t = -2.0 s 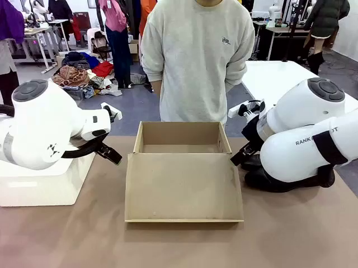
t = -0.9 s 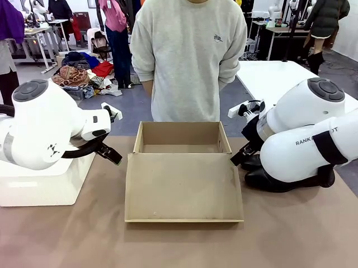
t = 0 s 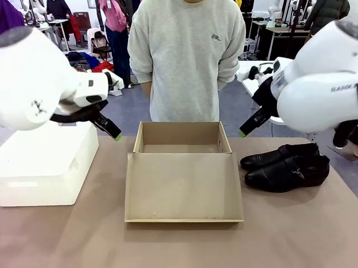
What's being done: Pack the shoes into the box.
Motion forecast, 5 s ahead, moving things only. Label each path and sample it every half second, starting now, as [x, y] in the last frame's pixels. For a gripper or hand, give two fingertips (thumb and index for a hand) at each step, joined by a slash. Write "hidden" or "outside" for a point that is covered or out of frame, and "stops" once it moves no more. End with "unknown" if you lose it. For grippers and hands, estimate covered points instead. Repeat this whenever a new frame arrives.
white tissue paper: [41, 145] [41, 145] [41, 145] [41, 145] [41, 145] [41, 145] [42, 141] [43, 131] [97, 82] [136, 78] [159, 110]
hand on the left: outside outside outside outside outside [104, 126]/[96, 129] [54, 113]/[42, 113] [50, 99]/[42, 98] outside outside outside
hand on the right: outside outside outside outside outside [220, 130]/[223, 135] [219, 128]/[223, 134] [210, 121]/[216, 127] [174, 80]/[171, 96] [171, 81]/[165, 99] [197, 115]/[193, 128]
robot's left gripper: [119, 139]/[101, 126] [115, 125]/[98, 110] [116, 114]/[105, 97] [114, 102]/[111, 86] [107, 90]/[104, 75] stops
robot's right gripper: [259, 123]/[240, 135] [265, 112]/[247, 126] [257, 102]/[245, 117] [249, 96]/[244, 112] [251, 89]/[247, 104] [253, 88]/[248, 103] [254, 89]/[249, 104] [268, 90]/[269, 108] [294, 91]/[299, 109] [306, 100]/[312, 115] [308, 102]/[313, 117]

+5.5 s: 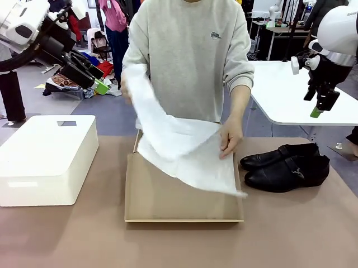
white tissue paper: [181, 142] [180, 153] [179, 164] [181, 166] [183, 166] [183, 164] [182, 161] [183, 171] stops
hand on the left: [133, 96]/[131, 104] [148, 110]/[144, 121] [163, 123]/[157, 137] [172, 143]/[167, 159] [178, 163]/[173, 182] [176, 179]/[167, 201] [169, 112]/[168, 123] [160, 123]/[159, 131] [168, 119]/[163, 125] [160, 119]/[155, 125] [154, 119]/[150, 125]
hand on the right: [222, 149]/[220, 157] [206, 125]/[204, 136] [190, 101]/[187, 115] [172, 116]/[172, 128] [158, 137]/[162, 148] [167, 148]/[172, 155] [187, 110]/[190, 125] [200, 123]/[199, 130] [199, 120]/[198, 128] [216, 128]/[218, 134] [226, 132]/[229, 137]
robot's right gripper: [307, 102]/[312, 117] [303, 111]/[308, 125] [302, 119]/[307, 134] [298, 131]/[304, 145] [296, 136]/[302, 149] [296, 135]/[302, 148] [294, 140]/[300, 153] [292, 144]/[298, 156] [293, 148]/[297, 155] [295, 152]/[296, 153] [295, 151]/[295, 151]

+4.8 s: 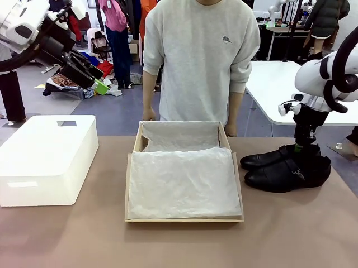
black leather shoe: [282, 157] [276, 139] [270, 121] [264, 103] [234, 104] [231, 105] [224, 108] [208, 114] [193, 121] [188, 128] [185, 135]
robot's right gripper: [295, 153]/[296, 153] [297, 139]/[297, 139] [303, 111]/[304, 111] [276, 97]/[276, 97] [249, 97]/[249, 97] [244, 99]/[244, 100] [242, 100]/[242, 100] [220, 107]/[220, 108] [207, 113]/[207, 114] [202, 121]/[203, 122] [199, 128]/[199, 129]

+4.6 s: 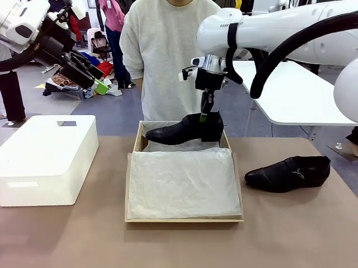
black leather shoe: [187, 130] [185, 137] [184, 142] [184, 147] [185, 149] [185, 149] [185, 149] [185, 149] [185, 149] [185, 149] [184, 146]
hand on the left: outside outside outside outside outside outside outside [142, 128]/[138, 133] [143, 129]/[139, 134] [166, 105]/[165, 113] [175, 114]/[173, 121]
hand on the right: outside outside outside outside outside outside outside [218, 127]/[220, 133] [213, 110]/[214, 116] [200, 130]/[200, 137] [193, 144]/[195, 151]
robot's right gripper: [201, 123]/[201, 123] [199, 130]/[199, 130] [197, 136]/[197, 137] [198, 138]/[198, 140] [200, 126]/[199, 132] [203, 117]/[203, 125] [217, 103]/[219, 112] [250, 103]/[255, 115] [273, 113]/[278, 125] stops

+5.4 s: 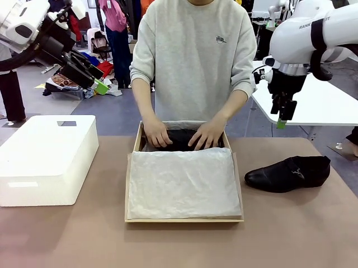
black leather shoe: [289, 175] [289, 175] [289, 175] [289, 175] [289, 175] [289, 175] [289, 175] [289, 175] [289, 176] [290, 172] [292, 150]
white tissue paper: [183, 171] [183, 171] [183, 171] [183, 167] [183, 164] [183, 169] [183, 175] stops
hand on the left: [172, 142]/[166, 147] [173, 145]/[166, 148] [152, 108]/[139, 116] [151, 108]/[146, 114] [152, 110]/[152, 116] [163, 123]/[159, 132] [174, 136]/[165, 149] [170, 108]/[165, 119] [165, 110]/[160, 117] [162, 119]/[155, 123] outside
hand on the right: [189, 145]/[196, 150] [192, 148]/[197, 151] [207, 110]/[215, 114] [215, 109]/[217, 114] [219, 112]/[217, 116] [205, 127]/[208, 132] [191, 142]/[199, 149] [202, 115]/[207, 126] [217, 120]/[220, 128] [228, 133]/[231, 137] outside
robot's right gripper: [275, 116]/[279, 129] [294, 123]/[299, 136] [307, 129]/[313, 143] [308, 139]/[316, 154] [307, 148]/[314, 163] [304, 153]/[310, 168] [303, 158]/[310, 173] [302, 163]/[309, 176] [304, 168]/[307, 173] [305, 171]/[306, 172] [307, 160]/[307, 161]

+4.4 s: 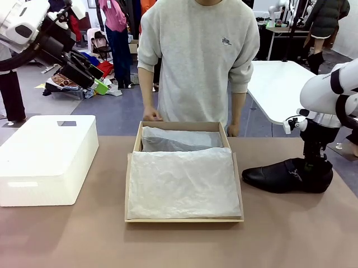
black leather shoe: [290, 176] [292, 154] [294, 132] [285, 117] [281, 115] [271, 109] [260, 104] [249, 98] [237, 100] [234, 100] [228, 100]
robot's right gripper: [305, 171]/[306, 172] [306, 166]/[307, 167] [312, 131]/[312, 131] [302, 116]/[301, 116] [300, 115]/[299, 115] [298, 112]/[297, 112] [287, 100]/[286, 100] [262, 100]/[261, 100] [246, 102]/[244, 102] [246, 104]/[245, 104] [242, 105]/[240, 105]

